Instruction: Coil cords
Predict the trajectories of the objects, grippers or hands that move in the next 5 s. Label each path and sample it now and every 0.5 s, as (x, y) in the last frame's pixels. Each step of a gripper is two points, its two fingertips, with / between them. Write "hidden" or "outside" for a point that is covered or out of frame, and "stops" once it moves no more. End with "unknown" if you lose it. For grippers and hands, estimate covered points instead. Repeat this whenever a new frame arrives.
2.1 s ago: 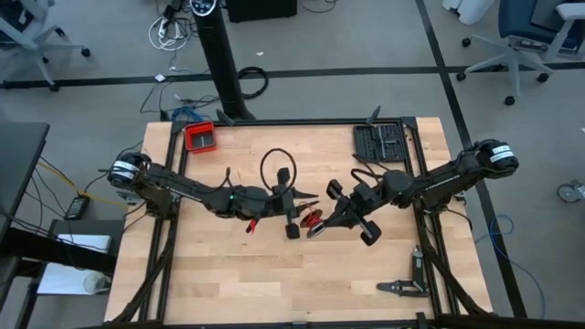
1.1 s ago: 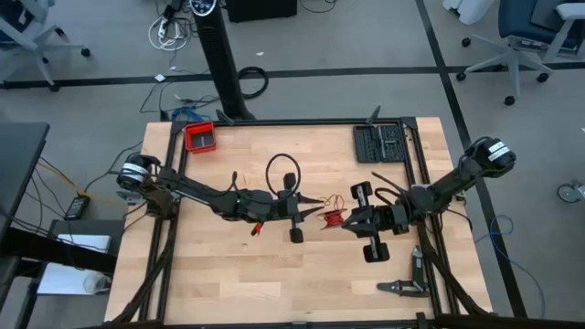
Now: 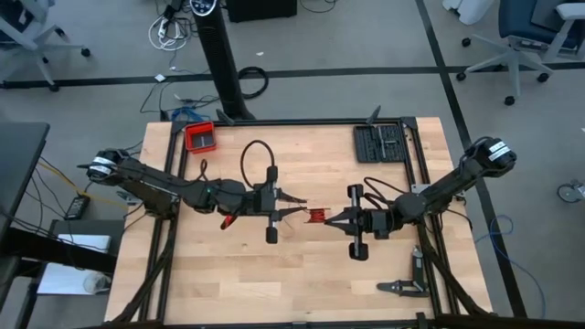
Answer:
red wire spool: (316, 216) (315, 210) (311, 205) (311, 218) (312, 231) (310, 230) (312, 230) (312, 230) (314, 229) (315, 222) (316, 215)
thin red wire: (294, 219) (291, 215) (299, 181) (305, 193) (311, 206) (316, 206) (317, 207) (315, 205) (310, 203) (305, 200) (301, 197)
robot's left gripper: (307, 202)/(307, 208) (305, 199)/(306, 204) (306, 193)/(306, 198) (310, 189)/(311, 194) (318, 201)/(318, 206) (318, 207)/(318, 212) (318, 210)/(317, 215) (323, 207)/(323, 212) (316, 200)/(316, 206) (311, 203)/(310, 208) (299, 197)/(299, 203)
robot's right gripper: (325, 222)/(325, 222) (325, 213)/(325, 213) (320, 208)/(320, 208) (320, 231)/(320, 231) (323, 234)/(323, 234) (321, 229)/(321, 229) (324, 229)/(324, 229) (324, 228)/(324, 227) (320, 231)/(320, 231) (326, 222)/(326, 222) (326, 211)/(326, 211)

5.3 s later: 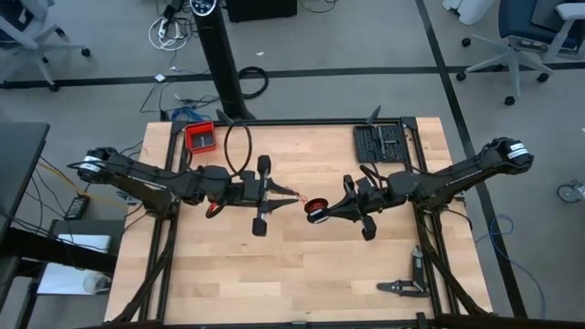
red wire spool: (317, 211) (321, 211) (324, 211) (323, 208) (321, 205) (318, 199) (316, 193) (316, 190) (316, 188) (316, 189) (316, 183)
thin red wire: (298, 196) (303, 213) (307, 230) (309, 232) (310, 230) (309, 227) (308, 225) stops
robot's left gripper: (299, 195)/(299, 200) (299, 195)/(299, 200) (313, 210)/(312, 215) (313, 205)/(313, 210) (313, 199)/(313, 200) (310, 195)/(310, 195) (309, 188)/(309, 188) (307, 184)/(307, 184) (307, 184)/(307, 184) (307, 185)/(307, 185) (306, 179)/(307, 179)
robot's right gripper: (326, 213)/(326, 213) (332, 217)/(332, 217) (333, 214)/(333, 214) (333, 211)/(333, 211) (329, 212)/(328, 211) (334, 202)/(334, 198) (328, 217)/(328, 213) (324, 218)/(325, 214) (322, 212)/(324, 209) (320, 208)/(321, 205) (314, 207)/(314, 207)

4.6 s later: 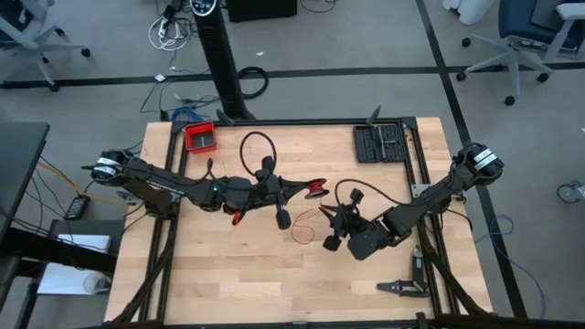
red wire spool: (316, 189) (317, 183) (317, 182) (316, 188) (314, 195) (313, 201) (314, 202) (315, 203) (317, 203) stops
robot's left gripper: (307, 185)/(307, 185) (307, 179)/(307, 179) (309, 179)/(309, 179) (307, 183)/(307, 183) (304, 194)/(304, 194) (307, 195)/(307, 195) (308, 194)/(308, 195) (308, 197)/(308, 197) (311, 197)/(311, 197) stops
robot's right gripper: (320, 207)/(321, 205) (311, 208)/(311, 207) (304, 206)/(304, 206) (310, 199)/(310, 199) (328, 194)/(328, 193) (334, 210)/(335, 207) (335, 215)/(336, 212) (331, 219)/(333, 216) (329, 218)/(330, 214) (329, 219)/(330, 215) (331, 221)/(331, 219)

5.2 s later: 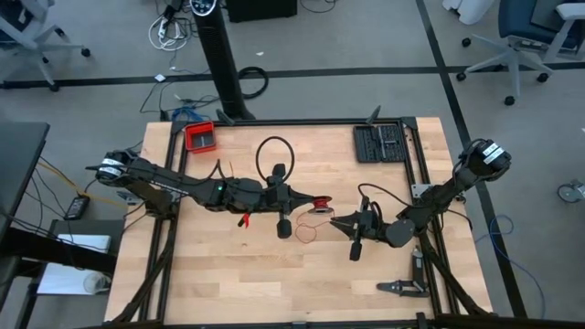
red wire spool: (321, 205) (323, 201) (329, 194) (332, 189) (333, 188) (331, 189) (328, 191) (322, 196) (316, 203) (310, 208) (313, 207)
robot's left gripper: (313, 199)/(313, 199) (314, 198)/(314, 198) (318, 186)/(318, 186) (321, 184)/(321, 184) (324, 185)/(324, 185) (321, 188)/(321, 188) (320, 188)/(320, 188) (316, 190)/(316, 190) (311, 200)/(311, 200) stops
robot's right gripper: (331, 222)/(331, 219) (330, 218)/(330, 217) (322, 207)/(322, 207) (320, 205)/(320, 205) (316, 203)/(316, 203) (319, 204)/(319, 204) (322, 202)/(322, 202) (325, 201)/(325, 201) (327, 205)/(328, 204) (331, 217)/(332, 213) (314, 230)/(315, 226)

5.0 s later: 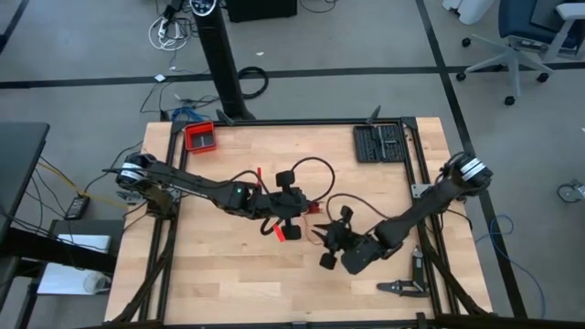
red wire spool: (313, 207) (314, 201) (316, 196) (321, 198) stops
robot's right gripper: (314, 230)/(315, 226) (309, 217)/(311, 214) (315, 209)/(318, 207) (310, 216)/(313, 213) (305, 215)/(307, 211) (309, 219)/(311, 215) (311, 221)/(313, 218) (307, 229)/(308, 225) (325, 228)/(328, 225) (319, 219)/(321, 215) (317, 217)/(318, 215)

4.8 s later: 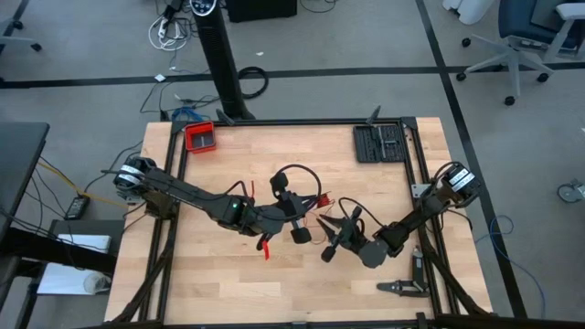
red wire spool: (322, 200) (322, 199) (323, 199) (323, 201) (325, 204) (325, 206) (318, 209) (317, 210) (316, 210) (317, 225) (314, 240)
thin red wire: (316, 226) (314, 222) (311, 217) (314, 215) (320, 215) (324, 220) (329, 221) (326, 223) (323, 226) (324, 234) (316, 224)
robot's left gripper: (316, 197)/(316, 197) (316, 196)/(316, 197) (317, 197)/(317, 197) (317, 198)/(317, 198) (316, 199)/(316, 199) (315, 202)/(315, 202) (309, 206)/(309, 206) (307, 209)/(307, 209) (307, 207)/(307, 207) (310, 219)/(310, 219) (305, 233)/(305, 233)
robot's right gripper: (318, 218)/(320, 215) (314, 214)/(314, 214) (306, 203)/(306, 203) (307, 213)/(307, 213) (331, 212)/(331, 212) (339, 208)/(340, 207) (338, 202)/(340, 201) (343, 198)/(344, 197) (342, 202)/(343, 201) (365, 201)/(365, 200) (365, 224)/(366, 223)

